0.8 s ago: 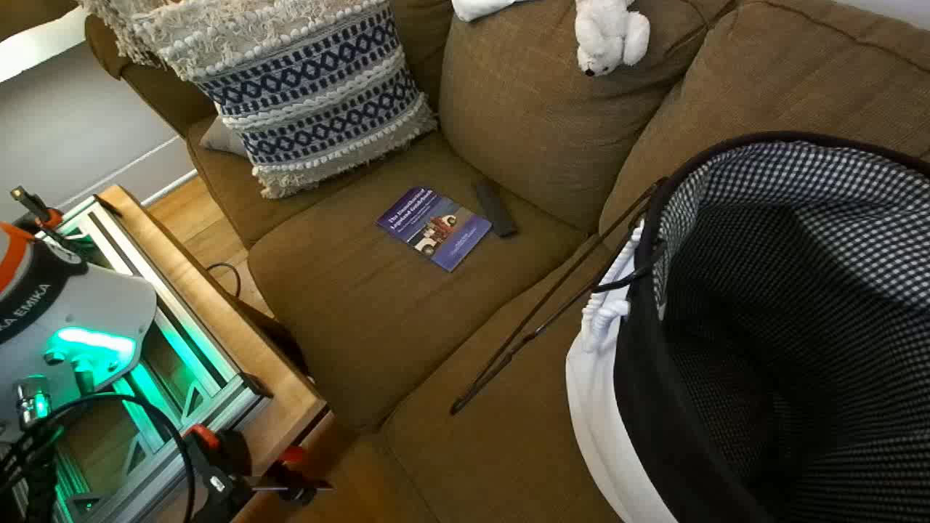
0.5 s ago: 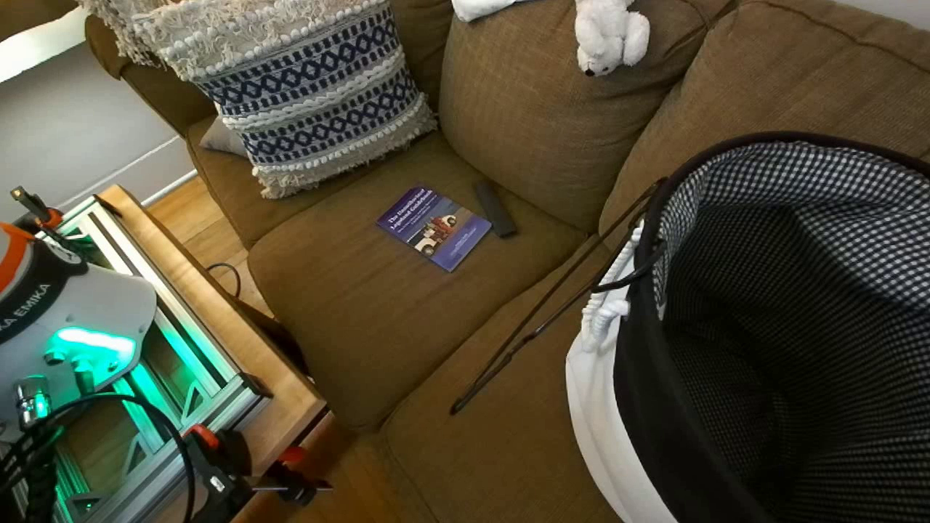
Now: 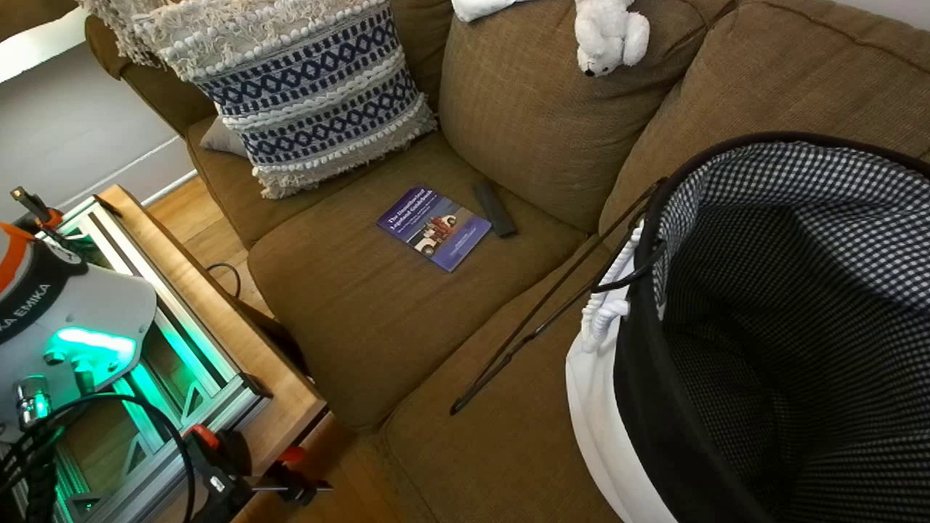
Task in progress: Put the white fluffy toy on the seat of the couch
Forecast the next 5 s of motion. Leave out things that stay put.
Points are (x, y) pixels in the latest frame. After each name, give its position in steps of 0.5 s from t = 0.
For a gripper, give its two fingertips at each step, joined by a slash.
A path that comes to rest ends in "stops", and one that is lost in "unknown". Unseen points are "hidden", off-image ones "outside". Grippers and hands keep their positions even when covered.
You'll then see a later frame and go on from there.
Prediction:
gripper: outside outside outside outside outside outside (490, 26)/outside outside outside outside (621, 4)/outside

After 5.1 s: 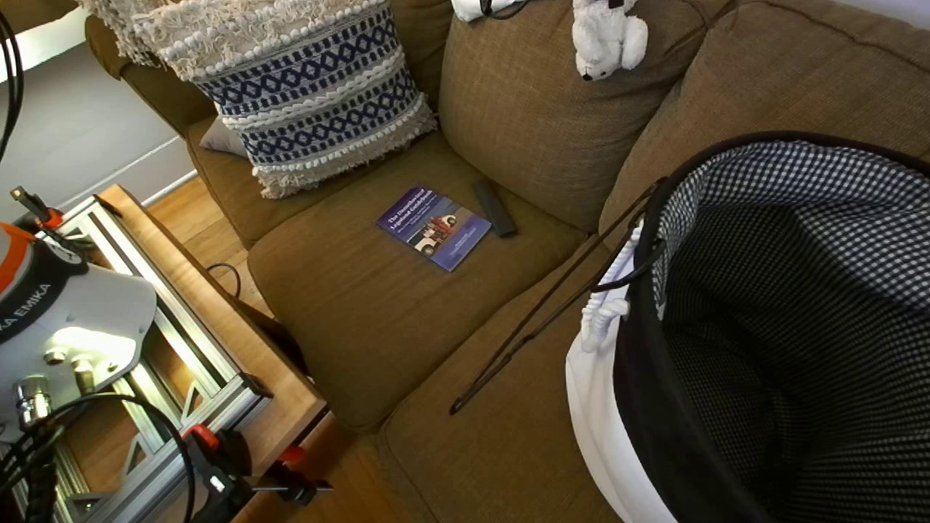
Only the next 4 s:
white plush bear: (609, 30) (608, 25) (618, 19) (616, 47) (534, 170) (484, 252) (477, 280) (483, 298) (493, 312)
gripper: (620, 7)/outside outside outside outside (555, 140)/(556, 134) (488, 247)/(492, 241) (488, 265)/(492, 259) (494, 288)/(497, 283) (508, 296)/(514, 284)

